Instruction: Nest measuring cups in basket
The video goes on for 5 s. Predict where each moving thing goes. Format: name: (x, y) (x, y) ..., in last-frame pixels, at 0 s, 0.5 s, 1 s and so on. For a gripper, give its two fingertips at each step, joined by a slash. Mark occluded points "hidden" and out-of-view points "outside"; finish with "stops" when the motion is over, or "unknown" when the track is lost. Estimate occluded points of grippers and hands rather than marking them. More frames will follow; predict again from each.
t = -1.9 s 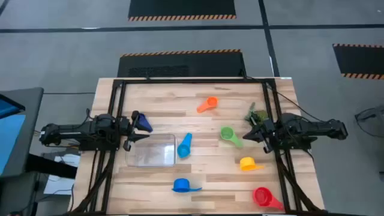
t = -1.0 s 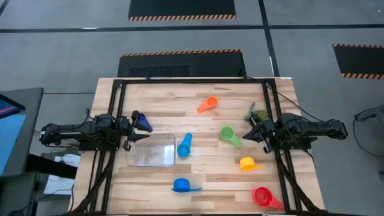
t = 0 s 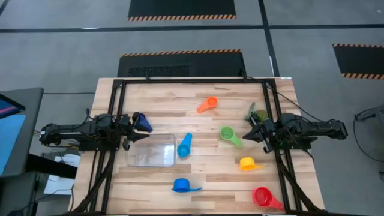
robot's left gripper: (151, 131)/(150, 136) (151, 121)/(151, 124) (146, 108)/(146, 110) (147, 104)/(146, 106) (148, 99)/(147, 101) (163, 93)/(162, 98) (197, 101)/(197, 106) (217, 117)/(217, 122) (223, 140)/(223, 145) (216, 138)/(217, 143) (197, 130)/(198, 135)
robot's right gripper: (243, 139)/(242, 137) (243, 139)/(242, 137) (243, 139)/(242, 137) (242, 137)/(242, 136) (244, 133)/(244, 132) (251, 128)/(250, 127) (260, 122)/(259, 121) (267, 119)/(266, 118) (261, 125)/(260, 124) (260, 143)/(259, 143) (253, 161)/(253, 160)

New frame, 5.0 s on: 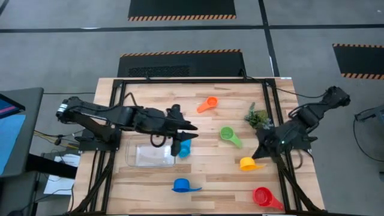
red measuring cup: (266, 199) (266, 199) (266, 199) (266, 199) (266, 199) (266, 199) (266, 198) (266, 198) (256, 190) (229, 172) (202, 155)
robot's left gripper: (197, 130)/(198, 135) (188, 136)/(189, 142) (185, 139)/(186, 144) (185, 140)/(185, 146) (185, 140)/(185, 145) (184, 139)/(185, 145) (182, 139)/(183, 145) (182, 139)/(183, 145) (182, 139)/(182, 145) (169, 135)/(170, 140) (152, 132)/(154, 138)
robot's right gripper: (253, 161)/(253, 160) (260, 178)/(260, 177) (269, 192)/(270, 192) (265, 190)/(266, 189) (260, 188)/(260, 187) (254, 186)/(255, 181) (260, 193)/(262, 183) (263, 194)/(264, 185) (260, 191)/(261, 187) (230, 180)/(230, 180) (192, 140)/(192, 139)

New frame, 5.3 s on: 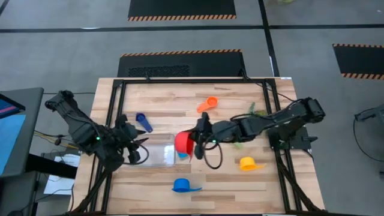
red measuring cup: (185, 144) (167, 146) (152, 149) (157, 152) (160, 155) (155, 155) (149, 154) stops
robot's left gripper: (146, 133)/(148, 138) (139, 124)/(142, 129) (135, 120)/(138, 124) (135, 119)/(138, 124) (135, 121)/(138, 125) (135, 121)/(138, 125) (135, 122)/(137, 127) (135, 124)/(138, 129) (153, 142)/(155, 147) (181, 165)/(182, 171) (185, 182)/(185, 188)
robot's right gripper: (180, 136)/(180, 135) (157, 144)/(157, 144) (147, 140)/(147, 140) (152, 144)/(152, 144) (156, 146)/(156, 144) (153, 149)/(153, 144) (168, 149)/(169, 144) (210, 159)/(212, 155) (229, 167)/(231, 164) (246, 156)/(248, 153) (249, 154)/(251, 152)

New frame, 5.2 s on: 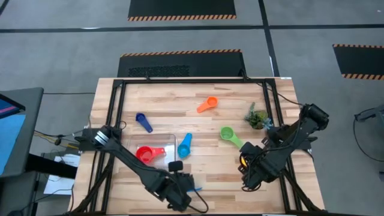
large blue measuring cup: (185, 185) (185, 185) (185, 185) (193, 187) (195, 188) (196, 189) (196, 189) (196, 189) (198, 189) (200, 190) (201, 190)
robot's left gripper: (186, 181)/(187, 187) (182, 186)/(183, 191) (181, 186)/(181, 191) (180, 181)/(181, 186) (181, 180)/(182, 185) (181, 179)/(183, 184) (183, 180)/(184, 185) (186, 177)/(187, 182) (191, 183)/(191, 189) (188, 187)/(188, 197) (203, 195)/(205, 205)

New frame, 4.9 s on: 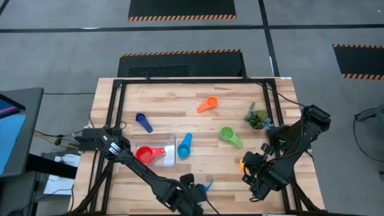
large blue measuring cup: (201, 190) (201, 191) (200, 191) (200, 191) (199, 190) (197, 181) (194, 172) (196, 172) (196, 172) (196, 172) (189, 164)
robot's left gripper: (200, 195)/(201, 205) (210, 194)/(212, 201) (193, 178)/(193, 180) (170, 165)/(170, 165) (157, 156)/(157, 156) (157, 157)/(157, 157) (168, 168)/(168, 168) (185, 168)/(183, 173) (189, 171)/(184, 181) (190, 172)/(183, 180) (189, 172)/(186, 177)
robot's right gripper: (249, 159)/(250, 157) (247, 159)/(249, 156) (232, 177)/(232, 174) (214, 194)/(214, 192) (203, 204)/(203, 203) (192, 190)/(192, 190) (206, 167)/(206, 167) (222, 153)/(222, 153) (237, 147)/(237, 146) (241, 148)/(241, 148) (242, 150)/(242, 150)

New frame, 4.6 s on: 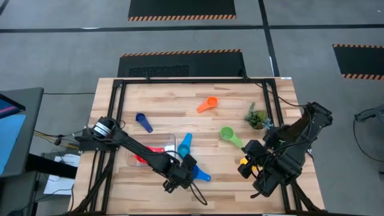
large blue measuring cup: (196, 172) (187, 162) (178, 151) (169, 148) (160, 150) (151, 151) (149, 153) stops
robot's left gripper: (190, 173)/(183, 181) (187, 176)/(186, 177) (177, 157)/(177, 158) (145, 158)/(145, 158) (140, 161)/(140, 161) (140, 160)/(140, 161) (142, 158)/(140, 161) (153, 160)/(151, 165) (159, 160)/(158, 166) (162, 161)/(161, 167) (162, 162)/(161, 168)
robot's right gripper: (241, 149)/(242, 148) (242, 150)/(242, 150) (241, 148)/(241, 148) (241, 149)/(241, 148) (238, 146)/(239, 145) (236, 143)/(237, 142) (236, 143)/(237, 142) (228, 146)/(229, 145) (255, 162)/(255, 161) (252, 171)/(252, 171) (250, 166)/(250, 166)

